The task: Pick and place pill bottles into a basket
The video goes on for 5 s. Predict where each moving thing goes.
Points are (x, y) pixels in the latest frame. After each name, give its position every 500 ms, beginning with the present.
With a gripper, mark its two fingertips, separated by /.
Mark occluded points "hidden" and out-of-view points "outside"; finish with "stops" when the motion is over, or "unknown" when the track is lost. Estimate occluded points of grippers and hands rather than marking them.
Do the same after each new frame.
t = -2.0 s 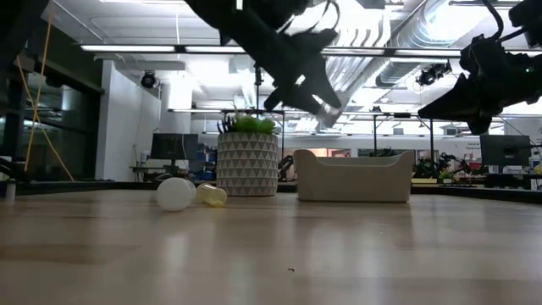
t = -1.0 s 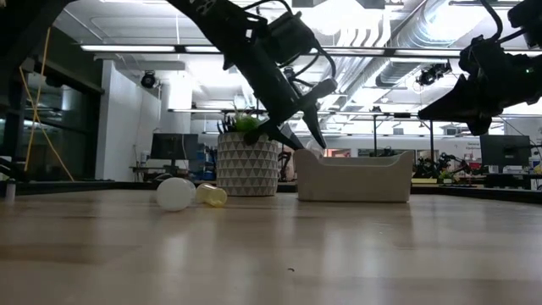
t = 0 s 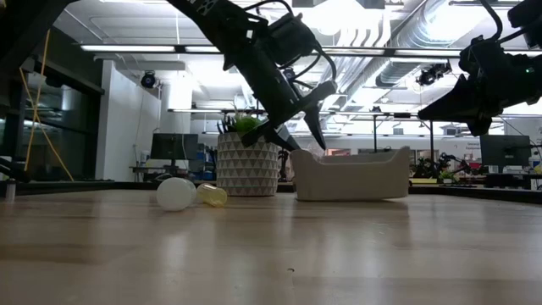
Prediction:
yellow pill bottle: (212, 196) (212, 196) (212, 196) (212, 196) (212, 196) (212, 196) (212, 196) (213, 196) (215, 196) (217, 196) (245, 174)
robot's left gripper: (302, 161)/(324, 149) (329, 141)/(353, 119) (327, 97)/(334, 72) (254, 128)/(257, 113) (228, 136)/(213, 131) (234, 148)/(208, 149) (236, 164)/(206, 166) (235, 173)/(202, 174) (230, 189)/(197, 193) (228, 198)/(203, 200) (238, 190)/(223, 193)

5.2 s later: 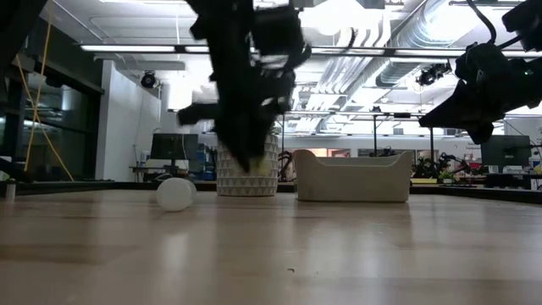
yellow pill bottle: (257, 165) (321, 116) (338, 118) (327, 146) (330, 145) hidden hidden hidden hidden hidden hidden
robot's left gripper: (261, 166)/(248, 171) (340, 86)/(339, 89) (335, 138)/(339, 140) (325, 145)/(330, 148) (328, 145)/(333, 148) (323, 143)/(335, 147) (259, 110)/(279, 101) (191, 118)/(228, 123) (168, 145)/(217, 157) (159, 184)/(218, 194) (156, 188)/(211, 199)
robot's right gripper: (420, 124)/(420, 124) (420, 124)/(420, 124) (420, 123)/(420, 124) (420, 123)/(420, 124) (420, 123)/(420, 124) (420, 123)/(420, 124) (420, 123)/(420, 124) (421, 123)/(421, 123) (431, 121)/(431, 122) (435, 120)/(434, 120) (437, 119)/(437, 120)

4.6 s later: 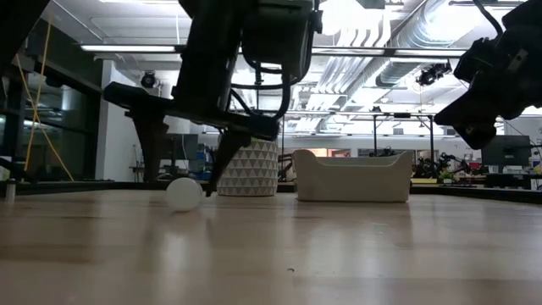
large white pill bottle: (184, 194) (184, 194) (221, 175) (333, 97) hidden hidden hidden hidden hidden hidden hidden
robot's left gripper: (152, 184)/(211, 195) (158, 193)/(208, 203) (200, 196)/(232, 200) (340, 96)/(360, 86) (356, 112)/(368, 103) (367, 143)/(378, 136) (389, 91)/(395, 81) outside (391, 16)/(393, 12) (263, 19)/(263, 14) (205, 50)/(203, 43)
robot's right gripper: (435, 120)/(435, 120) (437, 119)/(437, 120) (438, 119)/(438, 120) (437, 120)/(437, 121) (435, 121)/(435, 122) (431, 126)/(431, 126) (430, 127)/(429, 128) (431, 129)/(431, 130) (431, 130)/(431, 131) (437, 129)/(436, 129) (410, 68)/(410, 68)

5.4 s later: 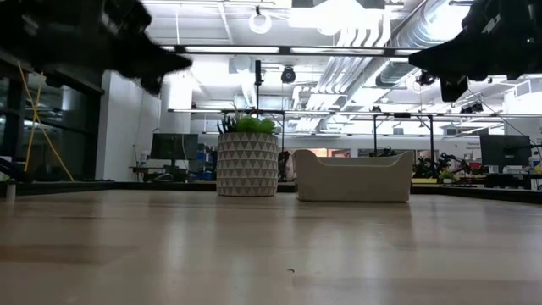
robot's left gripper: (193, 61)/(193, 59) (155, 59)/(153, 56) (134, 40)/(131, 37) (133, 46)/(128, 41) (135, 39)/(131, 34) (137, 56)/(128, 47) (142, 63)/(123, 43) stops
robot's right gripper: (408, 60)/(408, 60) (409, 54)/(409, 54) (422, 51)/(422, 51) (412, 71)/(412, 71) (414, 71)/(414, 71) (412, 78)/(412, 78) stops

